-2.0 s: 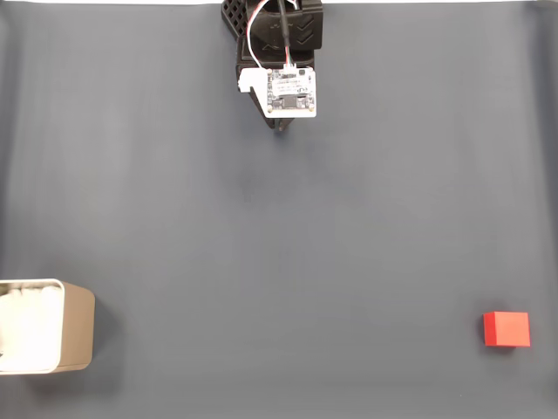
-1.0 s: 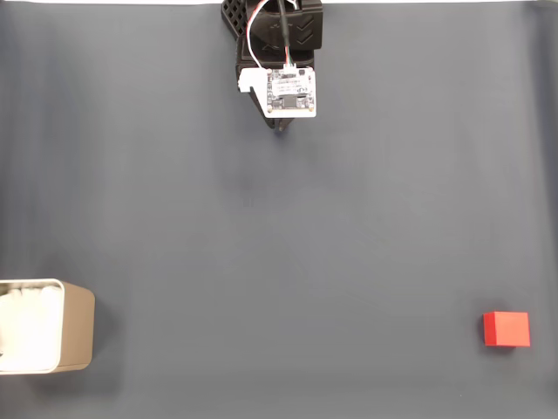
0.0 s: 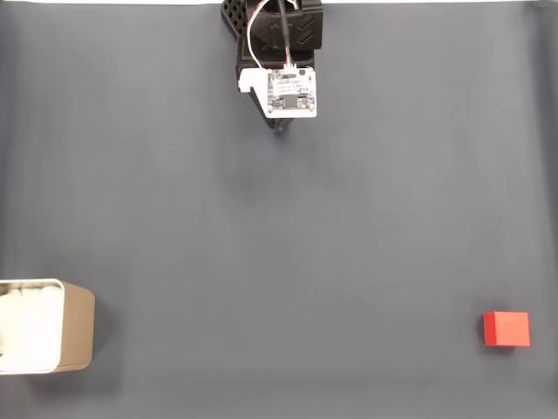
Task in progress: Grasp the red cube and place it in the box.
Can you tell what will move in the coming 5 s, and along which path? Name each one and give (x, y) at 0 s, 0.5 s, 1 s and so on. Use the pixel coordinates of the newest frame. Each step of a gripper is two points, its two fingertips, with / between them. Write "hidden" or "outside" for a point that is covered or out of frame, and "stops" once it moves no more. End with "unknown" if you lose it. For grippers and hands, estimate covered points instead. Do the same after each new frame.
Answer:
black robot gripper: (274, 128)/(281, 131) (277, 142)/(286, 145) (280, 157)/(292, 160) (292, 173)/(305, 175) (345, 179)/(358, 178) (394, 182)/(406, 180) (431, 197)/(443, 192) (455, 212)/(472, 205) (466, 232)/(489, 222) (474, 249)/(507, 230) (479, 265)/(521, 238)

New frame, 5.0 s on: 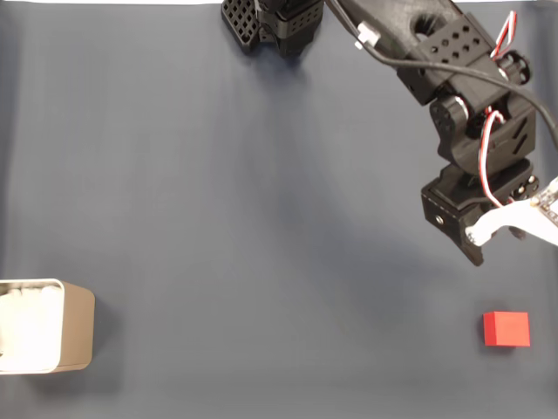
red cube: (507, 329) (507, 329) (507, 329) (507, 329) (507, 329) (507, 329) (507, 329) (510, 328) (514, 325) (519, 323) (522, 321)
black robot gripper: (479, 265)/(521, 238) (480, 278)/(526, 245) (485, 293)/(531, 259) (480, 306)/(527, 272) (477, 319)/(527, 285) (482, 328)/(531, 293) (488, 337)/(537, 301) (494, 340)/(539, 304) (500, 340)/(539, 305) (506, 340)/(539, 306) (508, 337)/(537, 304)

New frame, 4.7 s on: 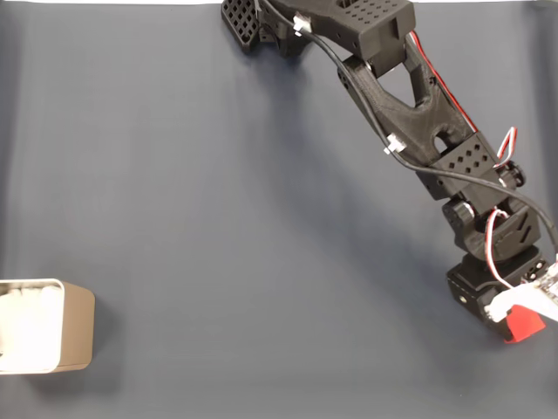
black robot gripper: (508, 340)/(539, 306) (507, 335)/(535, 302) (506, 330)/(532, 298) (505, 326)/(529, 296) (502, 327)/(529, 302) (499, 328)/(529, 308) (499, 330)/(533, 304) (501, 332)/(538, 293) (504, 331)/(542, 288) stops

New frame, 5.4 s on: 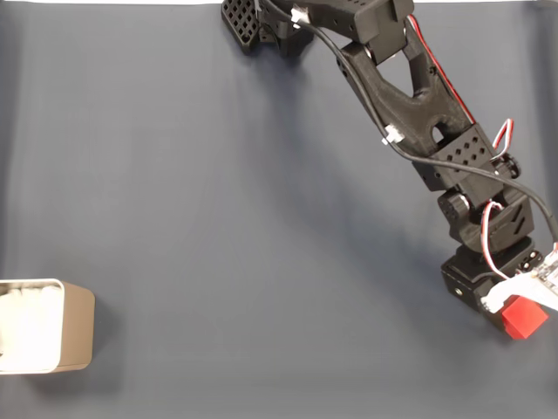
red cube: (523, 317) (524, 317) (523, 318) (521, 318) (514, 322) (480, 341) (446, 360) (397, 370) (338, 374) (273, 373) (195, 367)
black robot gripper: (505, 331)/(542, 292) (508, 332)/(542, 295) (507, 331)/(537, 303) (505, 330)/(535, 304) (496, 334)/(528, 307) (460, 351)/(497, 328) (424, 369)/(466, 349) (373, 377)/(420, 363) (312, 377)/(363, 372) (248, 374)/(300, 376) (170, 363)/(223, 376)

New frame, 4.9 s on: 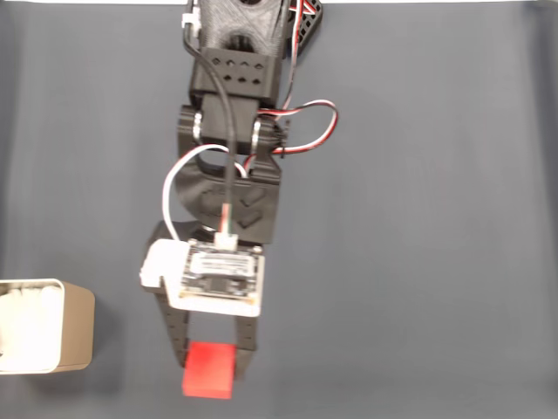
red cube: (209, 370) (139, 354) (84, 335) (41, 328) (17, 324) (4, 317) (3, 315) (1, 313) (13, 316) (32, 324) (36, 326)
black robot gripper: (184, 367)/(237, 378) (116, 347)/(167, 367) (61, 326)/(109, 353) (22, 316)/(67, 347) (0, 310)/(42, 344) (0, 303)/(28, 338) (0, 300)/(25, 336) (0, 298)/(21, 333) (0, 296)/(46, 336) (0, 294)/(89, 343) (0, 294)/(98, 344)

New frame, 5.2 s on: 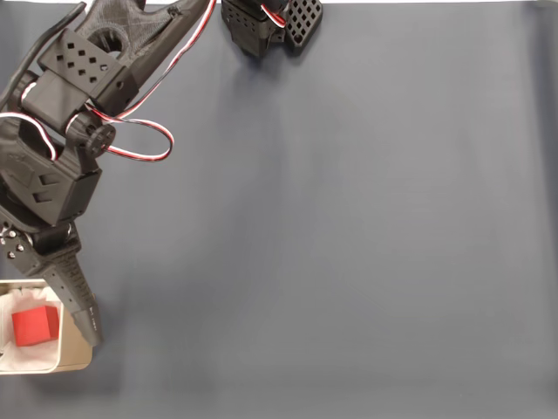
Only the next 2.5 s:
black robot gripper: (0, 294)/(98, 344) (33, 306)/(106, 345) (117, 334)/(130, 342) (259, 232)/(272, 234) (274, 159)/(283, 161) (279, 129)/(286, 132)

